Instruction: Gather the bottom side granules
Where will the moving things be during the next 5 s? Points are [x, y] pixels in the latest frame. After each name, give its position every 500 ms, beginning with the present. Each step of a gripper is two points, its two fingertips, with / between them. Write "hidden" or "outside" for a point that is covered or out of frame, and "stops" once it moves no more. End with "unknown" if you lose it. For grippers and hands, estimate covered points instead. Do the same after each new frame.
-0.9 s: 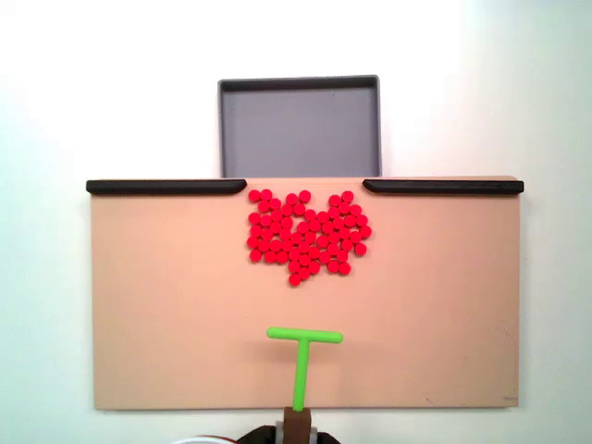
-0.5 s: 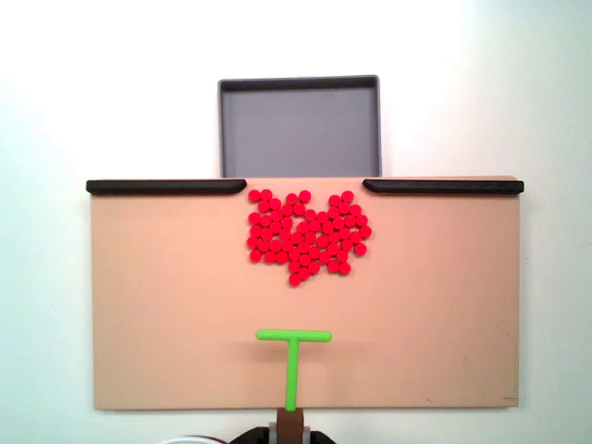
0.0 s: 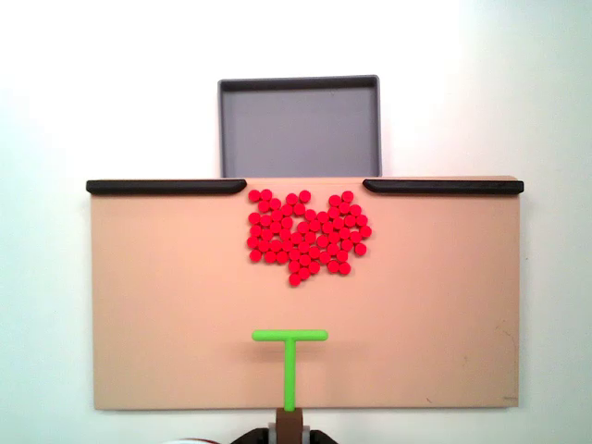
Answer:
green T-shaped pusher with brown handle: [290, 384] [290, 384] [300, 384] [301, 385] [307, 374] [314, 358] [313, 354] [307, 344] [303, 324] [300, 307] [300, 302]
black robot gripper: [273, 425]/[306, 427] [273, 425]/[306, 427] [284, 425]/[317, 426] [286, 425]/[319, 426] [293, 412]/[324, 413] [300, 396]/[330, 397] [299, 391]/[328, 393] [292, 380]/[322, 381] [288, 360]/[318, 360] [287, 344]/[316, 344] [287, 339]/[315, 339]

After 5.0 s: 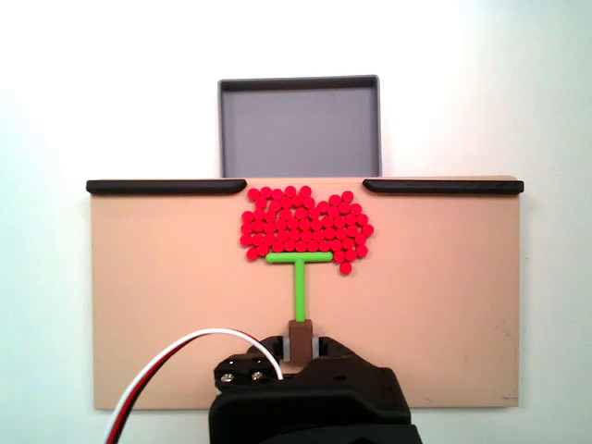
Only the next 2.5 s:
green T-shaped pusher with brown handle: [300, 302] [285, 305] [298, 376] [302, 376] [306, 376] [308, 376]
black robot gripper: [287, 339]/[315, 339] [268, 342]/[300, 345] [281, 421]/[315, 422] [285, 421]/[319, 422] [289, 420]/[323, 422] [291, 420]/[326, 422]

